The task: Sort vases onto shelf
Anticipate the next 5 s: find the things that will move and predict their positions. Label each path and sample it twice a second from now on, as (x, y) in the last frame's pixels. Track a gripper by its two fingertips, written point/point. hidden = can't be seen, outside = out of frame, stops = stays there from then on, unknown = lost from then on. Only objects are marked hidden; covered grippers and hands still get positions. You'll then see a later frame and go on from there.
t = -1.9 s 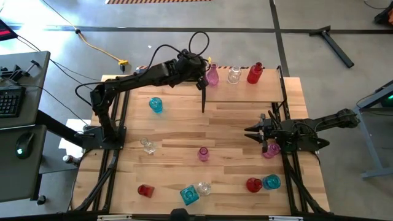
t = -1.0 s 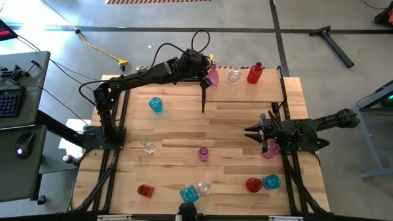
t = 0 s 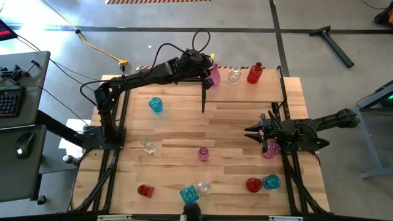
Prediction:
robot's left gripper: (211, 66)/(213, 69) (212, 67)/(214, 70) (205, 71)/(207, 74) (204, 80)/(205, 84) (193, 90)/(194, 94) (174, 98)/(176, 102) (163, 111)/(165, 115) (162, 116)/(164, 119) (160, 115)/(162, 118) (161, 112)/(163, 115) (161, 109)/(163, 112)
robot's right gripper: (244, 134)/(244, 130) (244, 134)/(244, 131) (244, 134)/(244, 131) (244, 134)/(244, 131) (244, 134)/(244, 131) (245, 139)/(244, 135) (245, 140)/(244, 136) (245, 138)/(244, 133) (250, 132)/(249, 128) (251, 129)/(249, 127) (258, 119)/(257, 116)

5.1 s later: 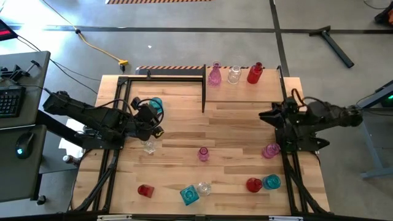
robot's right gripper: (259, 117)/(259, 115) (256, 129)/(257, 128) (259, 150)/(263, 149) (275, 163)/(279, 162) (282, 173)/(286, 171) (277, 181)/(281, 179) (276, 181)/(280, 179) (274, 180)/(278, 178) (276, 180)/(277, 179) (278, 179)/(278, 179) (280, 178)/(280, 178)

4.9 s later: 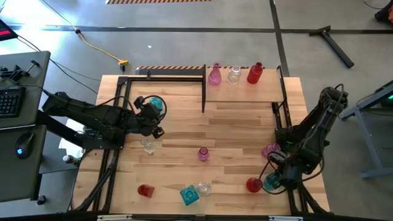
teal glass vase: (273, 181) (273, 176) (266, 161) (257, 144) (258, 126) (266, 108) (274, 90) (278, 74) (278, 61) (276, 65) (274, 68)
robot's right gripper: (280, 179)/(280, 179) (280, 172)/(280, 172) (276, 157)/(276, 157) (266, 144)/(266, 144) (261, 123)/(261, 123) (269, 104)/(269, 104) (286, 90)/(286, 90) (284, 78)/(284, 78) (285, 65)/(285, 65) (287, 62)/(287, 62) (283, 63)/(283, 63)

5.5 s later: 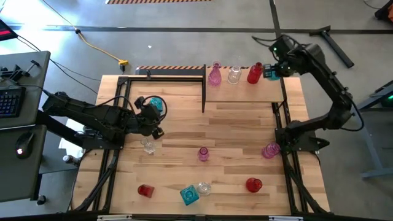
robot's right gripper: (279, 73)/(279, 73) (276, 76)/(276, 76) (274, 76)/(274, 76) (275, 76)/(275, 76) (272, 77)/(272, 77) (272, 77)/(272, 77) (273, 76)/(273, 76) (276, 77)/(276, 77) stops

